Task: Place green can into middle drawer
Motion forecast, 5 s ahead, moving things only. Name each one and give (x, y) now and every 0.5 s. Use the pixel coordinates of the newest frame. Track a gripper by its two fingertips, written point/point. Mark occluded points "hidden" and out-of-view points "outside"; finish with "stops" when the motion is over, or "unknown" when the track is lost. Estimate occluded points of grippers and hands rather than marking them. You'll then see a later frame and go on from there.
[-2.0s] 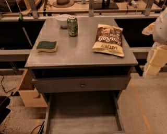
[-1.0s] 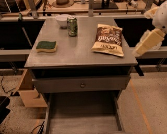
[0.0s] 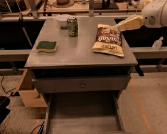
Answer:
robot gripper with yellow fingers: (116, 29)/(140, 3) (115, 25)/(140, 2) (108, 23)/(132, 2) (98, 21)/(120, 3) (86, 21)/(104, 4) (78, 21)/(95, 5) (70, 21)/(87, 7) (67, 22)/(81, 9) (65, 23)/(77, 12) (63, 24)/(73, 15) (62, 24)/(68, 19)

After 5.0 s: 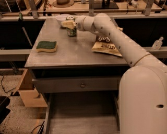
green soda can: (71, 26) (70, 26) (70, 25) (70, 23) (70, 20) (62, 30) (53, 40) (72, 66) (104, 78) (99, 88) (93, 99)
robot gripper with yellow fingers: (62, 24)/(68, 19) (63, 24)/(67, 19) (63, 22)/(67, 17) (62, 20)/(67, 15) (62, 18)/(68, 12) (51, 29)/(59, 18) (40, 40)/(51, 25) (61, 66)/(71, 52) (96, 76)/(104, 67) (91, 88)/(98, 78) (86, 99)/(92, 88)

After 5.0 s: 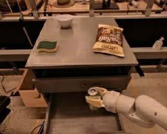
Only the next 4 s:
green soda can: (93, 99) (86, 105) (80, 106) (79, 108) (79, 114) (79, 118) (78, 120) stops
robot gripper with yellow fingers: (86, 99)/(92, 88) (80, 106)/(86, 95) (74, 107)/(79, 96) (74, 109)/(78, 98) (74, 115)/(78, 104) (74, 119)/(78, 108) (73, 122)/(76, 111) (72, 122)/(75, 111) (72, 122)/(75, 111)

